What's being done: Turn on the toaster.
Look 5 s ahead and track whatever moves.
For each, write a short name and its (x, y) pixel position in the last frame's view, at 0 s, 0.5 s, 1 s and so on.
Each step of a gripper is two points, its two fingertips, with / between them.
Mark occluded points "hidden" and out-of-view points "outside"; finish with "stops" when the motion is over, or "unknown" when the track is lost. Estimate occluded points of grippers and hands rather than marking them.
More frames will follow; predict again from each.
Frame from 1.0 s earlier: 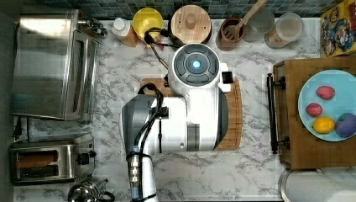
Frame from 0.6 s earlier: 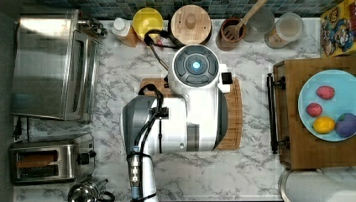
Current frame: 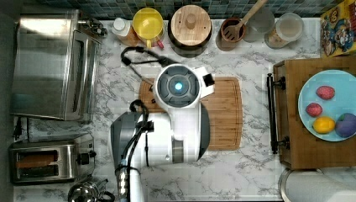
slice of bread: (35, 161) (35, 161) (35, 161) (35, 161) (35, 161) (35, 161) (35, 161) (40, 159) (43, 158) stops
gripper: (173, 100)/(168, 97) (139, 116)/(134, 116) (107, 137)/(101, 138) (104, 150)/(99, 151) (93, 165)/(88, 166) (81, 169)/(76, 171) (86, 160)/(81, 161) (88, 160)/(83, 161) (93, 157)/(88, 158) stops

